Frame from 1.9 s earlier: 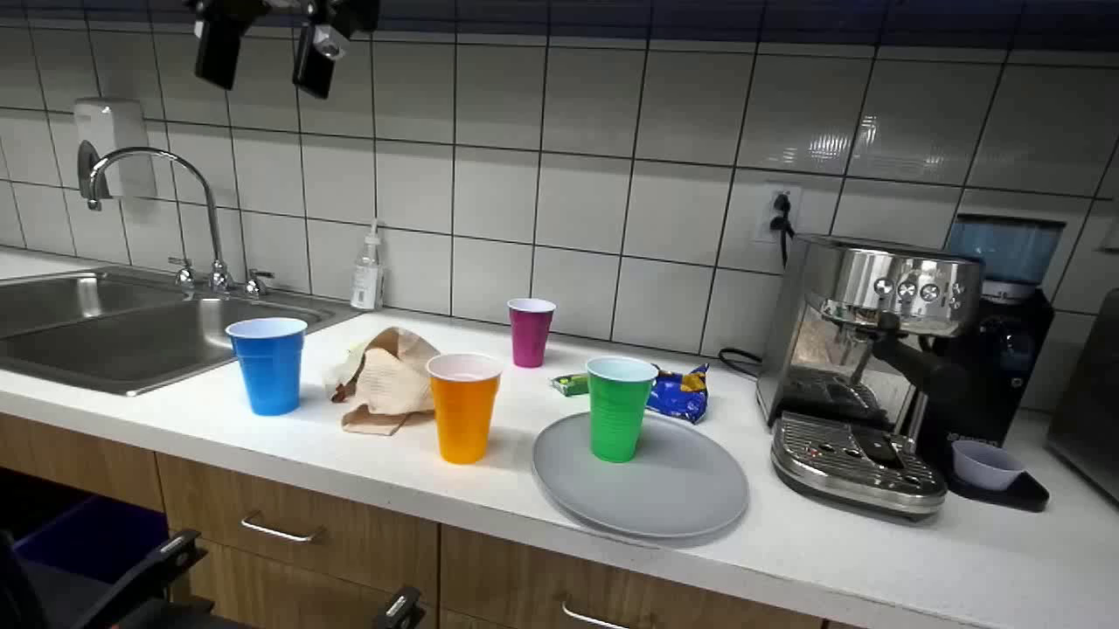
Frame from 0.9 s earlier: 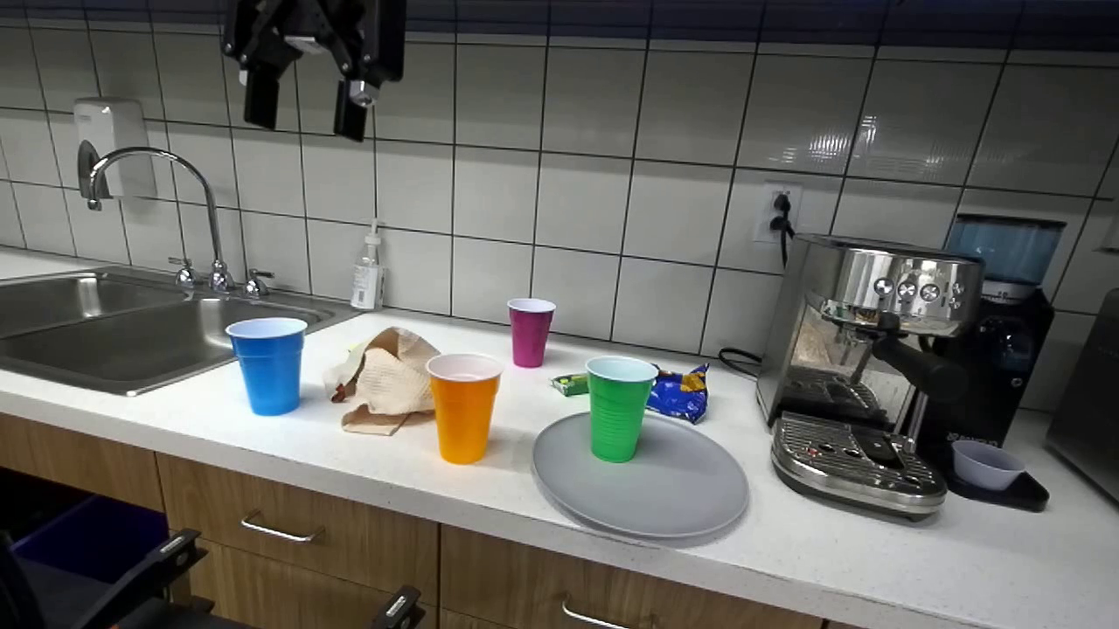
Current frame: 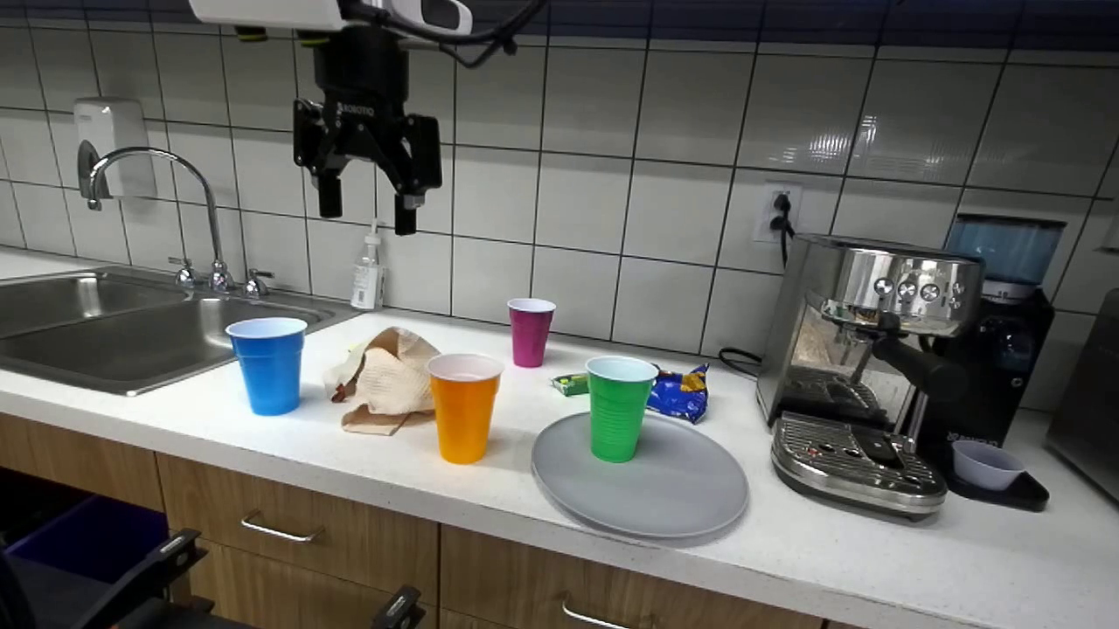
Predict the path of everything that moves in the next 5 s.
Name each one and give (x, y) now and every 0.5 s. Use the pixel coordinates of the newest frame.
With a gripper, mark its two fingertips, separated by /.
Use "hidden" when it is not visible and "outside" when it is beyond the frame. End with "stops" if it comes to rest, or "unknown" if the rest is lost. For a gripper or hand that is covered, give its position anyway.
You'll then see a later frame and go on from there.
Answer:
gripper: (406, 233)/(333, 218) (428, 279)/(361, 266) (454, 294)/(390, 285) (483, 295)/(425, 287) (506, 287)/(453, 280) (507, 287)/(455, 280) (511, 289)/(457, 283) (516, 293)/(464, 288) (523, 298)/(474, 293) (528, 301)/(481, 297) (530, 300)/(485, 297)

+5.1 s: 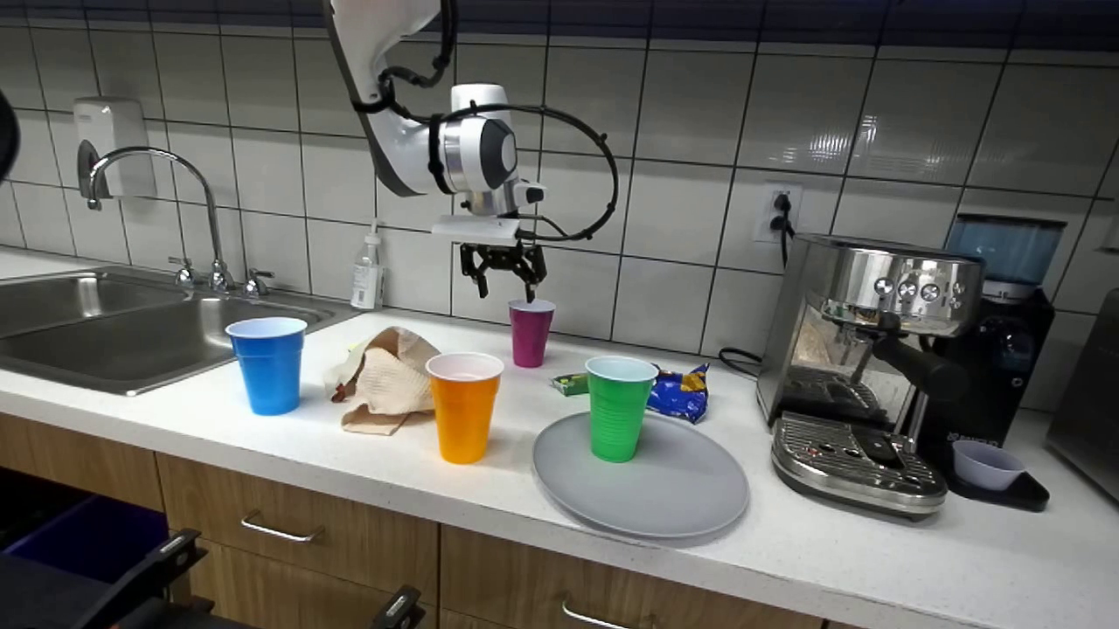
purple plastic cup: (530, 332) (530, 332) (530, 332) (530, 332) (531, 334) (526, 334) (519, 333) (507, 328) (494, 320) (483, 307) (476, 298)
gripper: (529, 301)/(485, 298) (535, 306)/(492, 303) (538, 313)/(496, 311) (530, 317)/(506, 316) (518, 318)/(516, 318) (515, 317)/(513, 317) (505, 316)/(503, 316) (495, 310)/(493, 310) (478, 302)/(476, 302) (469, 288)/(466, 288) (460, 282)/(458, 282)

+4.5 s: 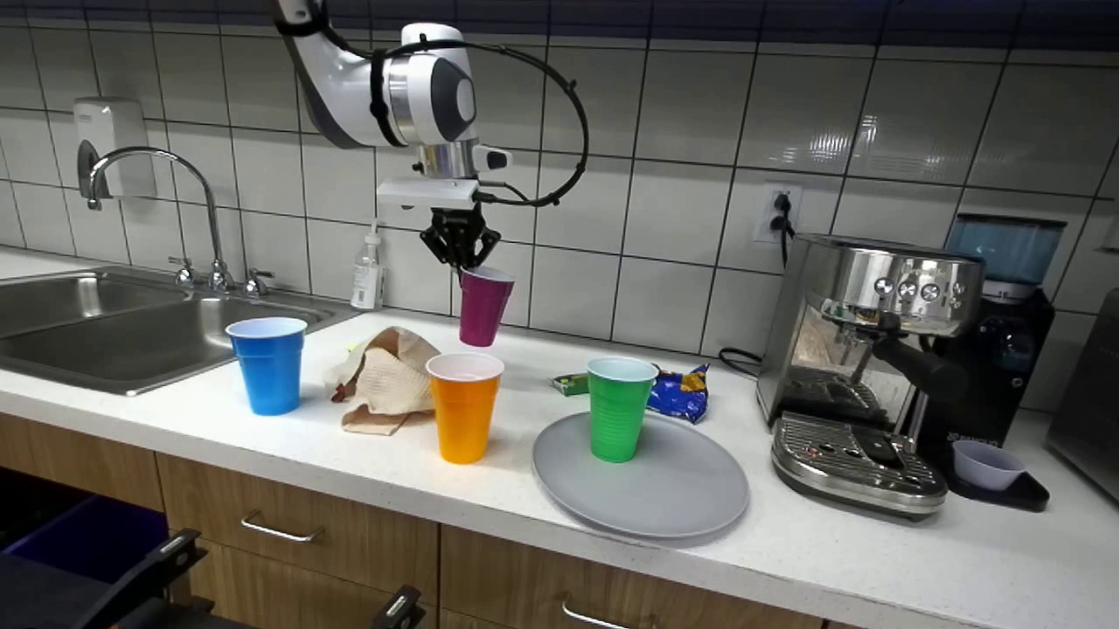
purple plastic cup: (483, 306) (476, 297) (469, 288) (465, 283) (462, 277) (461, 281) (460, 287) (462, 294) (464, 301) (467, 309) (468, 319)
gripper: (468, 288)/(466, 287) (460, 282)/(458, 282) (454, 268)/(452, 268) (448, 258)/(446, 258) (445, 253)/(442, 252) (447, 253)/(444, 253) (442, 259)/(440, 259) (439, 271)/(437, 271) (440, 279)/(437, 279) (447, 281)/(444, 281) (451, 293)/(448, 293)

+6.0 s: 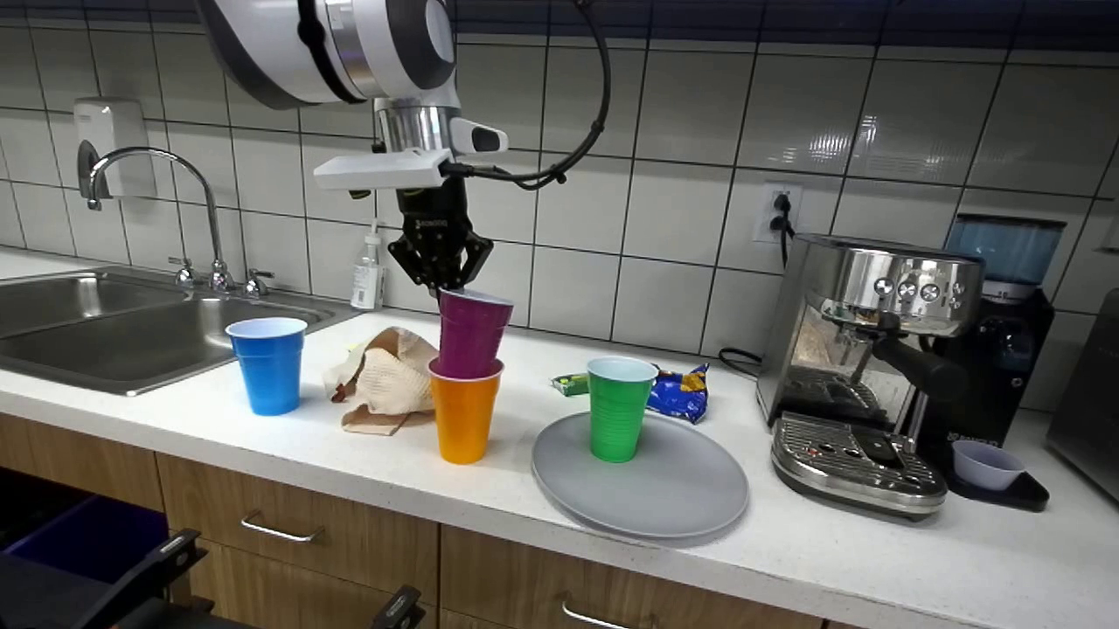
purple plastic cup: (470, 341) (470, 347) (466, 355) (464, 357) (467, 360) (465, 363) (463, 365) (461, 371) (460, 385) (458, 399) (458, 400)
gripper: (452, 317)/(449, 317) (458, 322)/(456, 322) (446, 329)/(444, 329) (444, 330)/(442, 330) (448, 333)/(446, 333) (446, 338)/(444, 338) (444, 340)/(441, 340) (442, 341)/(439, 341) (457, 338)/(421, 338) (482, 328)/(422, 327) (521, 318)/(463, 315)

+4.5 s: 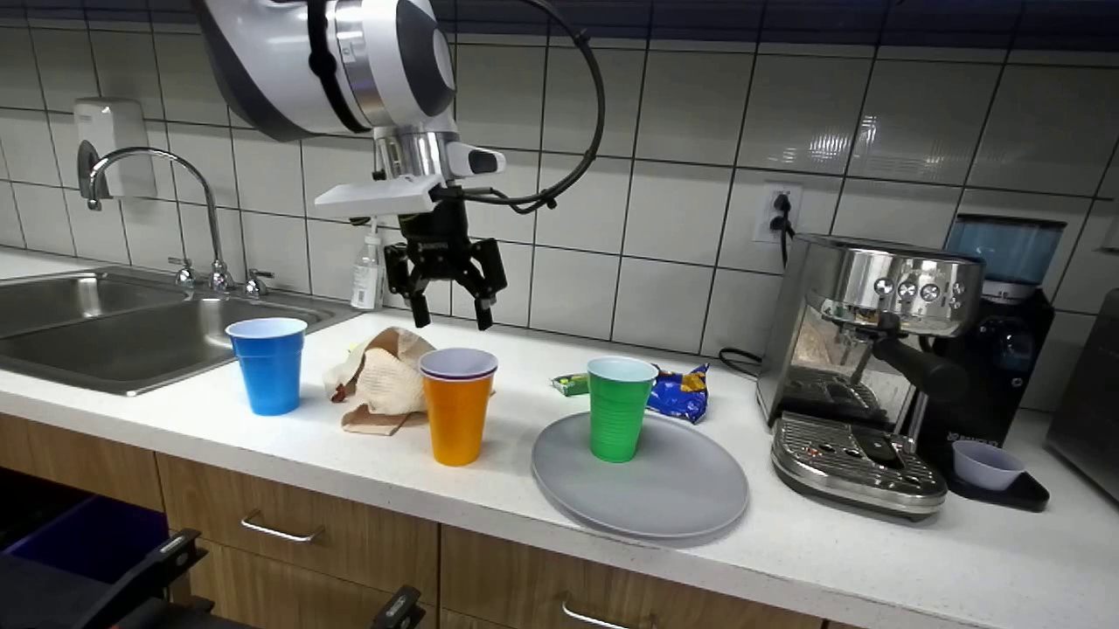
green plastic cup: (617, 409) (617, 409) (617, 409) (617, 409) (617, 409) (617, 409) (617, 409) (617, 409) (617, 409) (616, 403) (611, 375)
gripper: (484, 327)/(424, 327) (523, 317)/(466, 315) (562, 315)/(507, 310) (594, 321)/(543, 316) (617, 332)/(568, 327) (614, 350)/(567, 345) (621, 366)/(575, 360) (623, 375)/(579, 367) (615, 383)/(588, 377) (605, 382)/(602, 381) (605, 367)/(603, 366)

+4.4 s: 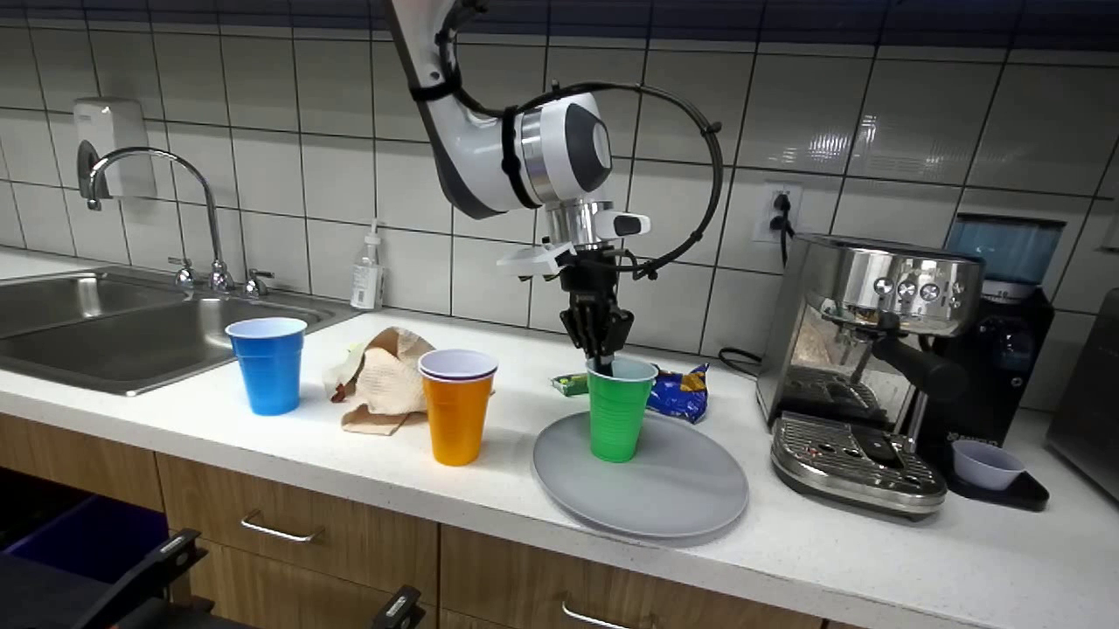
green plastic cup: (617, 409) (612, 380) (607, 352) (581, 319) (542, 284) (507, 270) (480, 275) (466, 287) (463, 300) (460, 312) (460, 323)
gripper: (607, 382)/(599, 381) (605, 373)/(603, 373) (597, 332)/(595, 332) (574, 293)/(572, 293) (528, 256)/(525, 256) (487, 243)/(485, 242) (459, 249)/(457, 249) (441, 261)/(438, 261) (439, 277)/(437, 277) (439, 284)/(436, 284) (437, 294)/(435, 294)

